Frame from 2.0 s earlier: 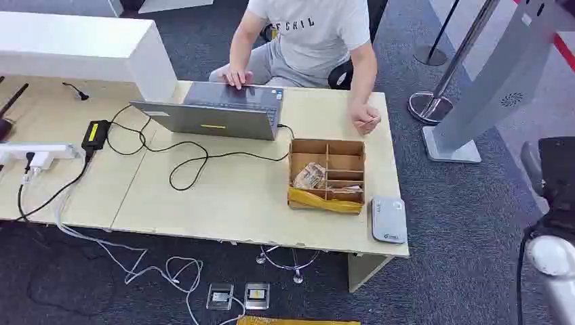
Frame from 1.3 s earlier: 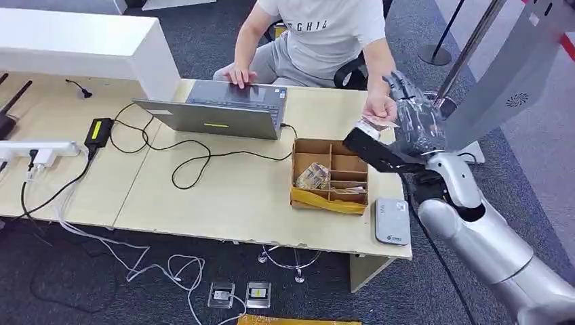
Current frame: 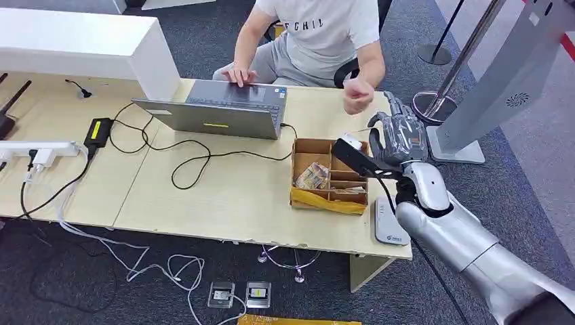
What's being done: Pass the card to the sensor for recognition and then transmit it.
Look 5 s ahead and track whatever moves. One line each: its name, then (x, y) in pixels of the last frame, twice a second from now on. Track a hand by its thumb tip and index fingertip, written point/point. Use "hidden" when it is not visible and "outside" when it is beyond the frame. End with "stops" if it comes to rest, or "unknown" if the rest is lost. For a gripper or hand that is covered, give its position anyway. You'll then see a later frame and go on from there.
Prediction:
thin printed card: (363, 130) (394, 145) (424, 163) (420, 183) (389, 198) (392, 197) (403, 199) (406, 200) (410, 198) (416, 160) (385, 134)
robot hand: (373, 130)/(369, 125) (400, 146)/(400, 141) (428, 165)/(429, 159) (425, 186)/(425, 179) (398, 201)/(394, 194) (396, 200)/(393, 193) (404, 201)/(401, 195) (407, 203)/(405, 197) (411, 200)/(408, 193) (414, 163)/(409, 156) (386, 141)/(378, 132)
human hand on the right: (357, 94)/(349, 105) (319, 89)/(313, 99) (295, 85)/(291, 95) (295, 83)/(292, 93) (295, 83)/(291, 92) (295, 83)/(291, 92) (295, 83)/(291, 92) (295, 83)/(291, 92) (295, 82)/(291, 92) (305, 85)/(300, 96) (334, 90)/(323, 113)

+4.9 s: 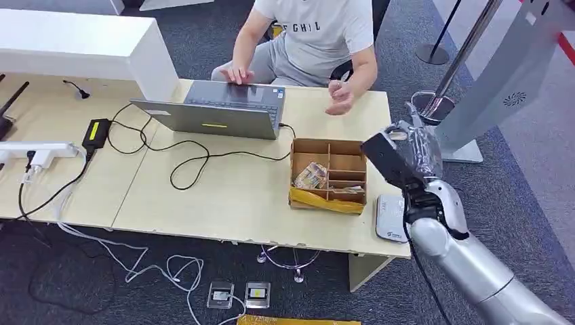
thin printed card: (396, 136) (342, 127) (338, 131) (319, 100) (315, 97) (320, 100) (318, 102) (316, 103) hidden hidden hidden
robot hand: (394, 141)/(386, 132) (350, 141)/(344, 133) (344, 146)/(337, 140) (342, 153)/(348, 124) (340, 161)/(352, 119) (338, 183)/(353, 137) (333, 202)/(345, 155) (342, 206)/(354, 155) (336, 206)/(349, 158) (333, 205)/(346, 158) (332, 203)/(344, 156)
human hand on the right: (334, 86)/(326, 110) (331, 103)/(308, 121) (331, 120)/(319, 126) (316, 94)/(313, 101) (319, 93)/(319, 100) (318, 89)/(318, 107) (311, 89)/(317, 109) (306, 92)/(313, 110) (304, 95)/(310, 111) (302, 96)/(307, 112) (301, 98)/(304, 114)

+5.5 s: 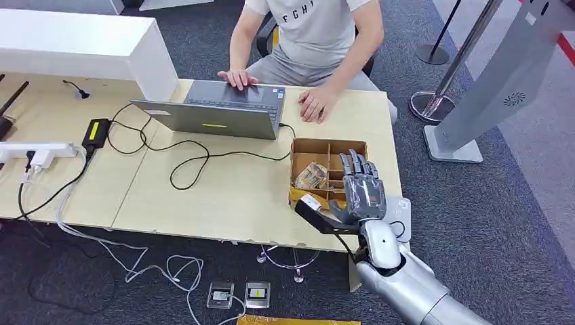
small patterned card: (347, 189) (347, 189) (347, 189) (347, 185) (346, 182) (343, 180) (332, 164) (321, 148) (317, 133) (317, 118) (318, 104)
robot hand: (331, 201)/(341, 154) (340, 205)/(349, 161) (340, 202)/(349, 161) (345, 192)/(351, 170) (348, 186)/(351, 175) (345, 186)/(349, 174) (337, 168)/(338, 155) (329, 149)/(327, 135) (325, 142)/(326, 120) (325, 143)/(333, 108) (324, 143)/(339, 96)
human hand on the right: (299, 100)/(302, 115) (299, 101)/(301, 115) (299, 101)/(301, 115) (301, 101)/(302, 114) (302, 100)/(303, 114) (301, 99)/(304, 114) (303, 101)/(306, 118) (305, 103)/(309, 122) (309, 101)/(312, 119) (315, 96)/(316, 110) (320, 92)/(320, 101)

